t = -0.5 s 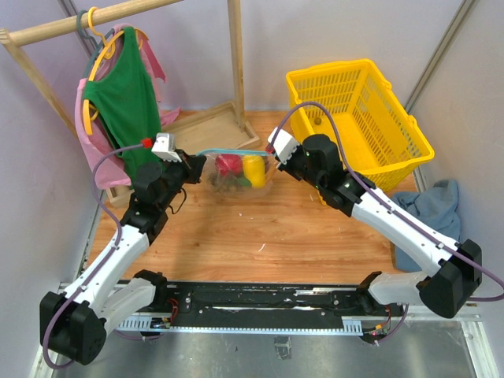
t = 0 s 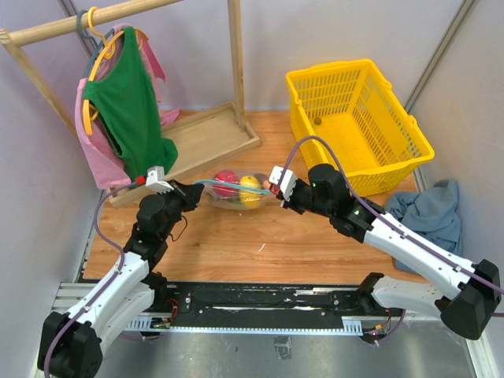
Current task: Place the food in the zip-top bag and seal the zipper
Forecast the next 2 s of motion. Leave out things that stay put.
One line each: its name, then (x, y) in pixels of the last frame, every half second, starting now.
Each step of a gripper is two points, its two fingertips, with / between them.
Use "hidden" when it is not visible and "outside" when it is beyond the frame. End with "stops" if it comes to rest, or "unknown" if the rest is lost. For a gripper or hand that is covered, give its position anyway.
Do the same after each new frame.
clear zip-top bag of food: (237, 191) (237, 196) (232, 205) stops
robot's left gripper: (201, 184)/(201, 184) (200, 192)/(201, 192) (171, 185)/(189, 175) (142, 184)/(165, 179) (144, 192)/(169, 187)
robot's right gripper: (278, 193)/(279, 192) (275, 211)/(276, 208) (281, 198)/(300, 175) (333, 176)/(367, 166) (348, 182)/(384, 177)

